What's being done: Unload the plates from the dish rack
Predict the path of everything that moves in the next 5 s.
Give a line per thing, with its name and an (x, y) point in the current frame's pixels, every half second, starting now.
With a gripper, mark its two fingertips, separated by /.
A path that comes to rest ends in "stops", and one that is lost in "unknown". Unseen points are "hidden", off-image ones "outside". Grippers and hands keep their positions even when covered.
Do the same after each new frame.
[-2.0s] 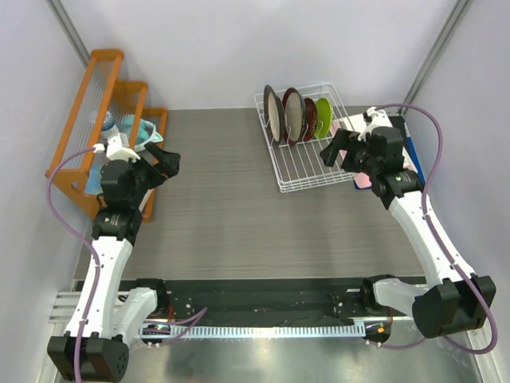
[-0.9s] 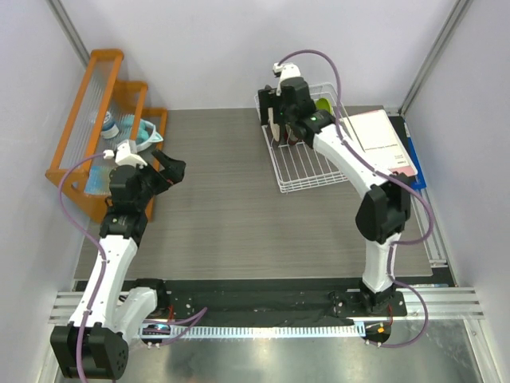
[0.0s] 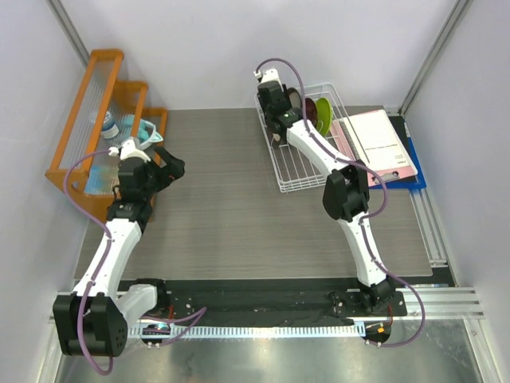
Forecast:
grey-rimmed cream plate: (274, 117) hidden hidden hidden (271, 119) (254, 161) (237, 171) (228, 179) (223, 187) (213, 201) (204, 204)
robot's left gripper: (160, 175)/(182, 161) (163, 175)/(185, 162) (167, 175)/(190, 164) (172, 174)/(194, 163) (186, 166)/(204, 158) (190, 177)/(206, 170) (192, 189)/(207, 182) (200, 181)/(204, 179) (203, 183)/(203, 182) (189, 200)/(190, 200) (180, 205)/(181, 204)
robot's right gripper: (273, 110)/(285, 106) (279, 108)/(282, 107) (274, 110)/(277, 109) (284, 98)/(287, 97) (289, 110)/(293, 109) (268, 173)/(271, 173) (251, 167)/(253, 167) (245, 174)/(247, 175) (245, 176)/(248, 178) (267, 144)/(277, 148) (280, 139)/(292, 143)

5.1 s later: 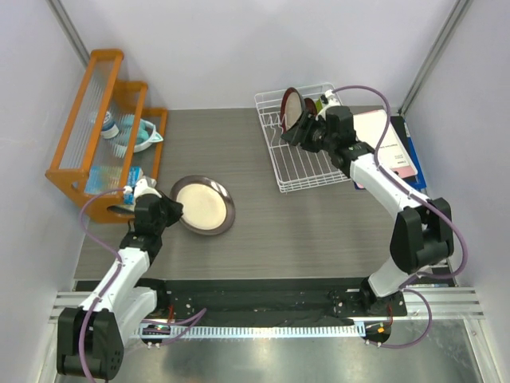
red-rimmed cream plate: (292, 117) (292, 117) (292, 117) (292, 117) (292, 117) (292, 117) hidden hidden (266, 168) (250, 179) (232, 182)
robot's left gripper: (178, 205)/(179, 204) (173, 206)/(176, 204) (174, 205)/(179, 201) (173, 213)/(182, 207) (167, 212)/(182, 202) (163, 207)/(179, 196) (163, 208)/(184, 193) (167, 205)/(189, 191) (186, 192)/(205, 181) (201, 193)/(216, 185) (208, 186)/(215, 183)
robot's right gripper: (282, 137)/(295, 140) (291, 122)/(306, 125) (291, 125)/(306, 126) (294, 116)/(310, 117) (297, 113)/(305, 112) (292, 113)/(297, 112) (295, 115)/(300, 113) (309, 105)/(315, 104) (287, 146)/(293, 145) (258, 173)/(262, 174) (244, 182)/(246, 184)

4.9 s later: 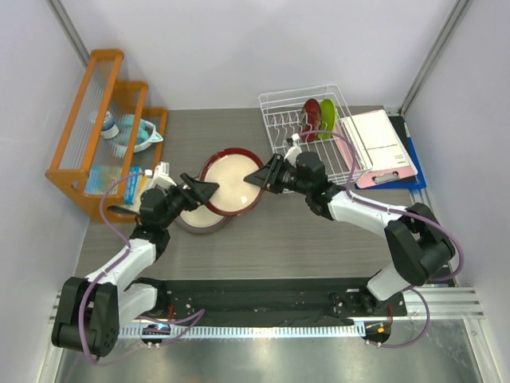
red-rimmed cream plate: (233, 182) (229, 180) (219, 186) (209, 196) (206, 196) (207, 202) stops
robot's left gripper: (205, 189)/(217, 183) (206, 179)/(207, 178) (193, 181)/(195, 180) (184, 194)/(187, 192) (184, 192)/(186, 191) (180, 204)/(187, 200) (176, 207)/(190, 198) (166, 197)/(186, 185) (170, 194)/(189, 182) (172, 195)/(191, 183) (172, 198)/(193, 185)
robot's right gripper: (245, 179)/(248, 181) (241, 179)/(244, 182) (248, 167)/(262, 169) (264, 152)/(280, 153) (274, 151)/(290, 152) (285, 145)/(301, 147) (297, 129)/(316, 131) (306, 114)/(325, 114) (316, 116)/(330, 116) (318, 118)/(319, 118) (322, 118)/(324, 118)

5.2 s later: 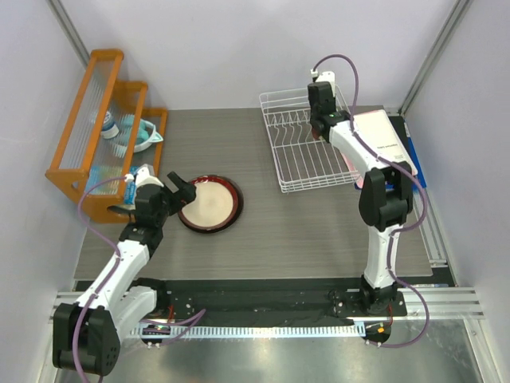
red floral plate: (318, 117) (301, 114) (272, 173) (242, 178) (238, 181) (231, 188) (208, 194) (207, 200) (208, 201) stops
robot's left gripper: (173, 198)/(194, 186) (186, 192)/(205, 182) (206, 187)/(220, 179) (217, 187)/(229, 180) (224, 180)/(225, 180) (216, 183)/(216, 183) (190, 192)/(191, 192) (190, 197)/(192, 196) (185, 205)/(193, 200) (179, 205)/(199, 195) (184, 196)/(204, 188)
robot's right gripper: (325, 114)/(327, 114) (313, 116)/(315, 116) (283, 174)/(285, 174) (253, 178)/(255, 178) (251, 185)/(253, 186) (249, 184)/(262, 186) (262, 172)/(278, 173) (274, 169)/(291, 170) (314, 133)/(334, 138) (320, 113)/(340, 116) (327, 118)/(336, 119)

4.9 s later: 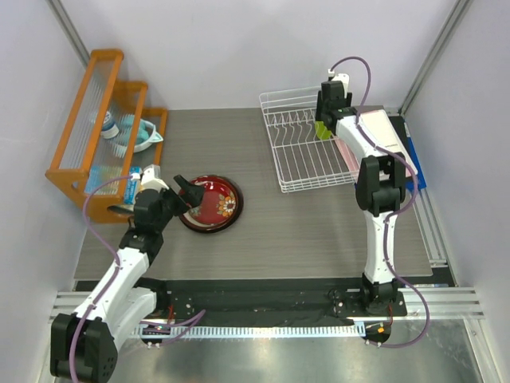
lime green plate: (326, 119) (324, 119) hidden (313, 122) (263, 179) (236, 188) (236, 191) (218, 195) (213, 194) (213, 198) (213, 200)
robot's left gripper: (183, 195)/(203, 187) (186, 197)/(206, 189) (187, 198)/(207, 190) (192, 195)/(211, 188) (209, 191)/(224, 185) (223, 191)/(232, 188) (226, 187)/(227, 186) (205, 194)/(206, 193) (203, 193)/(205, 192) (194, 201)/(209, 194) (169, 196)/(193, 185)
robot's right gripper: (324, 115)/(340, 116) (333, 118)/(334, 118) (339, 113)/(339, 113) (332, 122)/(333, 122) (279, 181)/(279, 181) (252, 191)/(253, 191) (249, 193)/(257, 195) (261, 187)/(273, 188) (265, 189)/(277, 190) (267, 191)/(281, 192) (302, 178)/(328, 181)

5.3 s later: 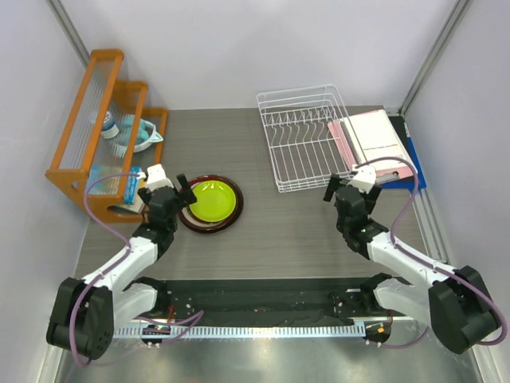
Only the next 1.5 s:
robot's left gripper: (162, 194)/(188, 185) (148, 199)/(175, 192) (155, 193)/(182, 189) (155, 192)/(182, 188)
robot's right gripper: (336, 185)/(363, 192) (344, 182)/(371, 189) (349, 186)/(376, 192) (353, 185)/(380, 193)

